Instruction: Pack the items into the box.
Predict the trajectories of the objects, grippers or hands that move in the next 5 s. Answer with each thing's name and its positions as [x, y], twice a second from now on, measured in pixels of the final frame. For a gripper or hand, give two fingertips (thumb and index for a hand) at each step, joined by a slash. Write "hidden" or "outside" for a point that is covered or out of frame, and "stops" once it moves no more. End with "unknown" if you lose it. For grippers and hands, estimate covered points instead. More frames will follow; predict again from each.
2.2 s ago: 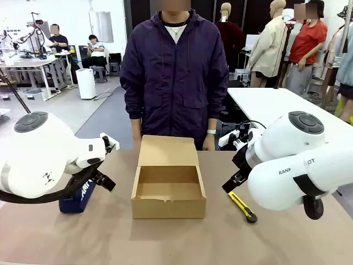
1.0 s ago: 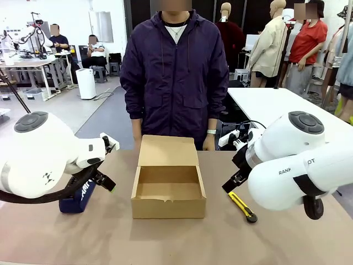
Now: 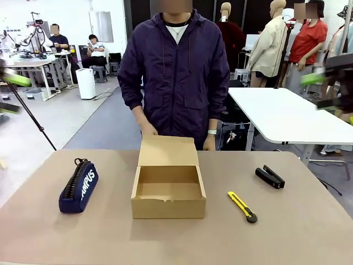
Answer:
hand on the left: [156, 136]/[151, 143] [139, 138]/[129, 146] [122, 140]/[106, 149] [109, 141]/[89, 150] [110, 138]/[90, 147] [111, 135]/[92, 145] [124, 134]/[110, 141] [145, 146]/[142, 150] [144, 150]/[141, 155] [146, 151]/[143, 156] [148, 150]/[145, 156]
hand on the right: [205, 151]/[208, 157] [202, 151]/[206, 158] [200, 151]/[203, 158] [197, 151]/[201, 158] [197, 152]/[201, 158] [197, 152]/[201, 158] [204, 152]/[207, 159] [203, 153]/[206, 159] [204, 152]/[207, 158] [205, 152]/[209, 158] [207, 151]/[210, 158]
robot's left gripper: [17, 82]/[12, 108] outside outside outside outside outside [57, 142]/[31, 152] [68, 149]/[43, 156] [86, 178]/[66, 176] [87, 187]/[68, 184] [87, 187]/[68, 184]
robot's right gripper: [323, 107]/[314, 80] outside outside outside stops

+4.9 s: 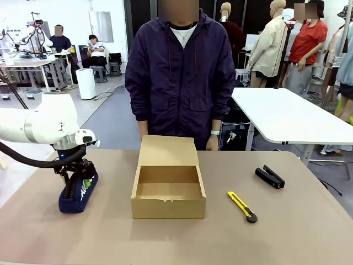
navy CAMPUS pencil case: [78, 188] [76, 188] [74, 187] [63, 155] [55, 131] [94, 138] [141, 143] [168, 150] [164, 158] [166, 176] [167, 185]
robot's left gripper: [88, 186]/[68, 183] [83, 188]/[73, 187] [77, 187]/[76, 187] [64, 151]/[62, 151] [58, 132]/[57, 132] [88, 114]/[87, 114] [165, 121]/[165, 121] [163, 149]/[164, 149] [162, 158]/[162, 157] [165, 177]/[165, 176] [168, 190]/[168, 189]

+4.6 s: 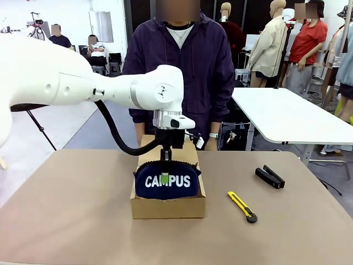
navy CAMPUS pencil case: [167, 181] [167, 186] [167, 191] [166, 195] [166, 200] stops
hand on the left: [145, 151]/[142, 157] [145, 152]/[142, 157] [145, 152]/[141, 157] [145, 152]/[141, 157] [145, 152]/[141, 157] [145, 151]/[141, 156] [145, 151]/[141, 156] [145, 150]/[142, 155] [145, 150]/[141, 155] [141, 150]/[137, 155] [137, 150]/[133, 156]
hand on the right: [205, 153]/[208, 160] [205, 153]/[208, 160] [204, 153]/[207, 160] [204, 153]/[207, 160] [204, 153]/[207, 160] [204, 153]/[207, 160] [203, 153]/[206, 159] [202, 152]/[206, 158] [213, 120]/[217, 124] [233, 124]/[246, 133] [237, 139]/[257, 150]
robot's left gripper: [166, 181]/[166, 180] [168, 191]/[168, 191] [168, 193]/[168, 191] [172, 189]/[172, 183] [173, 178]/[172, 169] [161, 132]/[156, 132] [84, 103]/[84, 120] [48, 116]/[51, 136] [57, 110]/[59, 130] stops

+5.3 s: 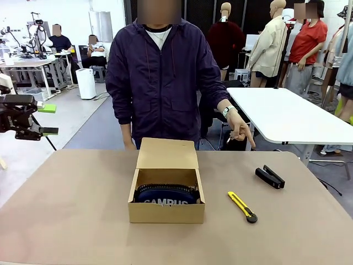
black stapler: [270, 177] [270, 177] [270, 177] [270, 177] [270, 177] [270, 177] [270, 177] [271, 177] [271, 177] [273, 175] [286, 166]
hand on the left: [135, 150]/[131, 156] [136, 150]/[132, 156] [140, 150]/[136, 156] [144, 151]/[141, 156] stops
hand on the right: [234, 137]/[255, 149] [234, 137]/[255, 149] [215, 136]/[212, 139] [207, 151]/[210, 157] stops
robot's right gripper: outside [340, 143]/[314, 129] [335, 152]/[308, 146] [300, 158]/[276, 159] [284, 165]/[264, 167] [284, 165]/[263, 167] [281, 173]/[262, 176] [279, 176]/[261, 180] [275, 177]/[265, 179] [274, 177]/[266, 179] [284, 160]/[276, 162]

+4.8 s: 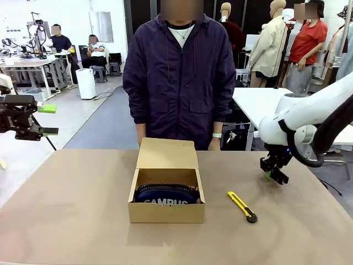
black stapler: [275, 173] [302, 155] [304, 141] [257, 134] [177, 142] [164, 157] [172, 170] [174, 180] [172, 187] [169, 190] [170, 190]
robot's right gripper: [276, 173]/[268, 175] [304, 143]/[296, 146] [310, 146]/[302, 150] [250, 128]/[245, 133] [164, 140]/[163, 147] [159, 160]/[162, 168] [169, 170]/[170, 177] [171, 186]/[170, 193] [171, 183]/[169, 195] [172, 178]/[169, 194] [177, 160]/[173, 175]

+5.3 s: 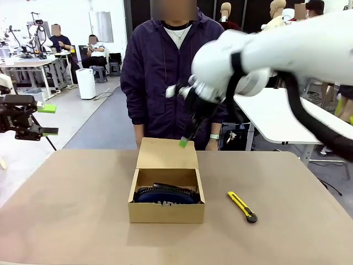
hand on the left: [144, 152]/[141, 157] [144, 152]/[141, 157] [145, 152]/[141, 157] [141, 151]/[138, 156] [138, 150]/[135, 155] [134, 150]/[130, 156] [133, 151]/[129, 156] [137, 152]/[133, 157] [141, 152]/[138, 158] [145, 152]/[142, 157] [147, 152]/[144, 157]
hand on the right: [206, 153]/[209, 160] [206, 153]/[209, 159] [202, 150]/[206, 156] [207, 124]/[211, 122] [213, 114]/[218, 110] [220, 157]/[229, 171] [217, 158]/[227, 173] [213, 155]/[220, 166] [210, 151]/[214, 158] [208, 151]/[211, 156] [210, 154]/[212, 160]
robot's right gripper: [193, 135]/[183, 143] [278, 108]/[269, 93] [302, 134]/[300, 107] [288, 136]/[285, 110] [297, 134]/[294, 108] [297, 134]/[294, 108] [297, 134]/[294, 108] [260, 161]/[240, 149] [258, 175]/[235, 175] [258, 175]/[235, 175] [260, 175]/[238, 178]

